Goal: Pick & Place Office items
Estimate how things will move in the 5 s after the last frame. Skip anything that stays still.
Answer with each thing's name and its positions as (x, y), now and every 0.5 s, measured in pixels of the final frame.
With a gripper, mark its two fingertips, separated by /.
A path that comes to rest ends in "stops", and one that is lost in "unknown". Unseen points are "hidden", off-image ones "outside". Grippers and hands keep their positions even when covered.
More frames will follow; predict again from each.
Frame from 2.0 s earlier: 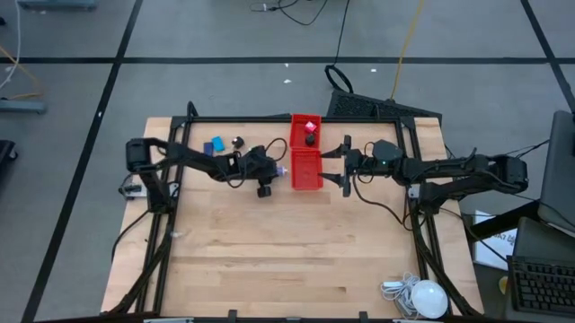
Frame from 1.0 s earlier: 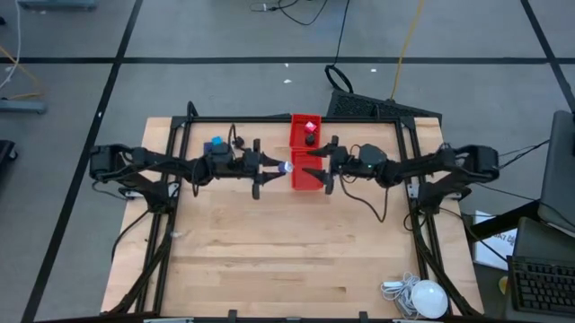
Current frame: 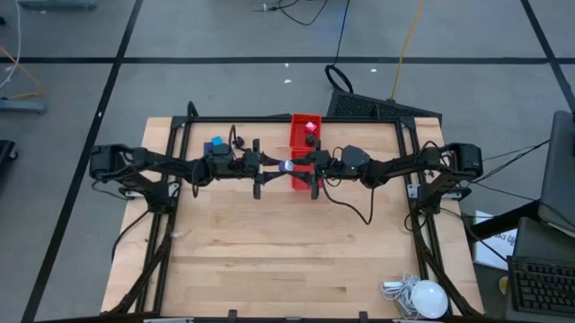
purple bottle with white cap: (286, 166) (285, 165) (295, 129) (299, 132) (300, 136) stops
robot's left gripper: (286, 165)/(286, 172) (286, 164)/(286, 174) (285, 161)/(286, 183) (285, 160)/(286, 183) (285, 160)/(286, 182) (285, 160)/(286, 182) (285, 160)/(286, 182) (285, 160)/(286, 182) (286, 160)/(286, 181) (275, 148)/(284, 164) (230, 131)/(245, 142)
robot's right gripper: (287, 170)/(288, 162) (287, 166)/(288, 160) (296, 132)/(298, 127) (301, 132)/(304, 128) (298, 140)/(301, 135) (299, 142)/(302, 138) (299, 144)/(302, 139) (299, 142)/(303, 134) (312, 147)/(315, 139) (334, 154)/(336, 144) (335, 150)/(337, 140)

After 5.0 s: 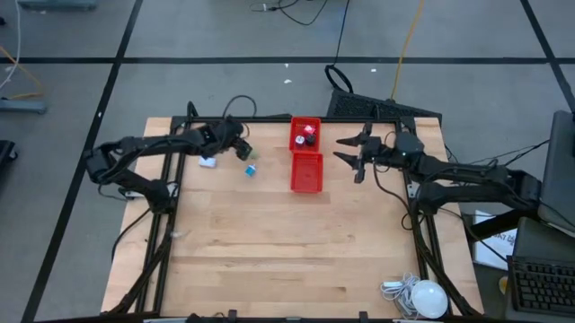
small black bottle: hidden hidden hidden hidden (263, 150) (272, 161) (275, 177) (274, 188) (274, 191) (273, 195) (289, 171)
robot's left gripper: (230, 131)/(245, 142) (228, 138)/(243, 148) (235, 141)/(246, 148) (240, 144)/(245, 148) (250, 143)/(255, 148) (276, 166)/(276, 171) (275, 185)/(275, 190) (275, 189)/(274, 194) (275, 191)/(274, 195) (275, 187)/(273, 194) (264, 162)/(260, 175)
robot's right gripper: (335, 150)/(337, 140) (334, 150)/(336, 140) (334, 150)/(336, 140) (334, 150)/(336, 140) (333, 151)/(335, 141) (315, 171)/(315, 160) (291, 184)/(291, 174) (277, 195)/(276, 180) (273, 194)/(271, 183) (275, 195)/(273, 186) (290, 176)/(290, 167)

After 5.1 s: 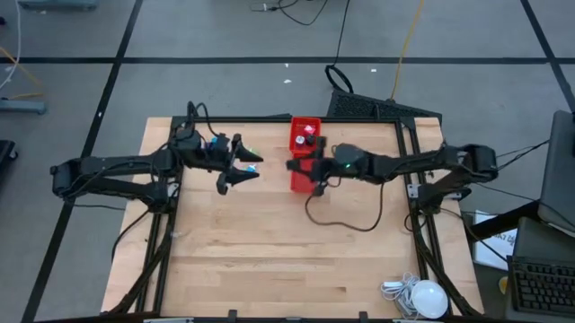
small black bottle: (293, 165) (308, 146) (309, 139) (311, 141) (311, 143) (309, 145) stops
robot's left gripper: (263, 160)/(259, 173) (263, 155)/(261, 166) (263, 154)/(261, 167) (263, 154)/(261, 167) (263, 155)/(261, 167) (263, 154)/(261, 167) (263, 154)/(261, 168) (263, 153)/(261, 166) (264, 153)/(262, 165) (258, 155)/(265, 164) (258, 148)/(265, 158)
robot's right gripper: (295, 168)/(295, 159) (308, 148)/(311, 140) (308, 140)/(312, 133) (310, 143)/(314, 137) (312, 144)/(316, 138) (310, 147)/(318, 134) (309, 148)/(313, 135) (319, 160)/(318, 146) stops

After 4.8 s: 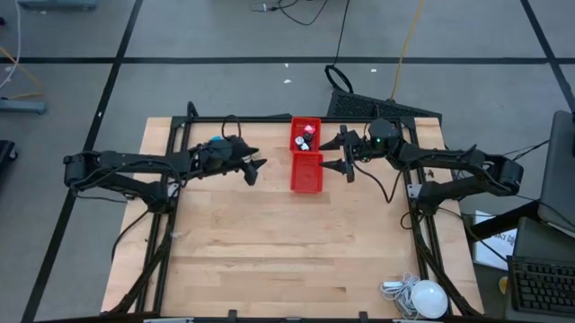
white eraser: hidden (208, 161) (208, 161) (208, 161) (208, 161) hidden (220, 163) (224, 170) (226, 172) stops
robot's left gripper: (260, 150)/(267, 159) (233, 137)/(240, 148) (222, 140)/(229, 150) (226, 146)/(233, 154) (218, 152)/(227, 156) (201, 160)/(212, 160) (210, 169)/(221, 170) (219, 163)/(228, 169) (218, 167)/(227, 174) (221, 168)/(230, 175) (223, 171)/(230, 179)
robot's right gripper: (319, 161)/(318, 147) (321, 159)/(320, 146) (344, 154)/(346, 140) (352, 163)/(355, 149) (352, 165)/(354, 151) (352, 163)/(355, 149) stops

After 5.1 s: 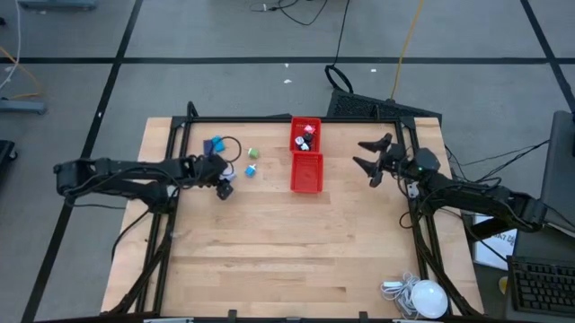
white eraser: (228, 174) (229, 173) (229, 173) (228, 173) (229, 173) (231, 173) (235, 172) (247, 170) (258, 167) (269, 168) (274, 169)
robot's left gripper: (224, 173)/(231, 181) (222, 173)/(230, 181) (224, 168)/(231, 177) (223, 175)/(230, 183) (222, 175)/(230, 184) (225, 175)/(233, 183) (231, 176)/(235, 181) (249, 166)/(251, 174) (259, 161)/(260, 169) (270, 166)/(272, 173) (272, 167)/(275, 175)
robot's right gripper: (353, 157)/(357, 145) (354, 163)/(356, 149) (354, 165)/(356, 150) (357, 163)/(358, 148) (352, 171)/(352, 157) (348, 171)/(350, 157) (330, 161)/(336, 148) (291, 166)/(296, 156) (266, 172)/(270, 163) (266, 175)/(267, 167) (269, 178)/(269, 175)

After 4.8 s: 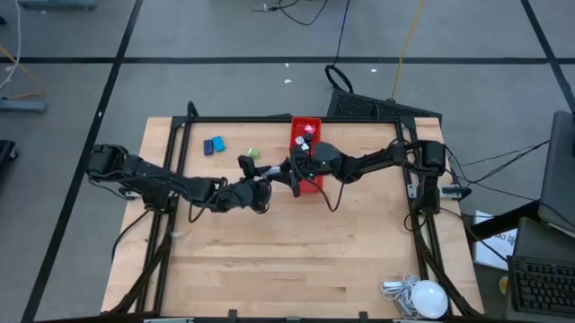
white eraser: (272, 170) (276, 167) (289, 166) (296, 165) hidden hidden (312, 170) stops
robot's left gripper: (272, 166)/(274, 173) (271, 170)/(280, 189) (258, 169)/(267, 190) (231, 154)/(242, 172) (235, 156)/(244, 175) (234, 156)/(244, 175) (234, 156)/(244, 175) (236, 158)/(243, 174) (222, 149)/(236, 155) (198, 152)/(216, 152) (200, 148)/(218, 148)
robot's right gripper: (267, 179)/(267, 175) (273, 172)/(273, 170) (277, 174)/(276, 172) (313, 160)/(313, 158) (307, 167)/(308, 164) (304, 175)/(305, 169) (305, 180)/(304, 174) (313, 167)/(313, 161) (320, 160)/(321, 154) (329, 136)/(333, 125) (328, 138)/(333, 127)

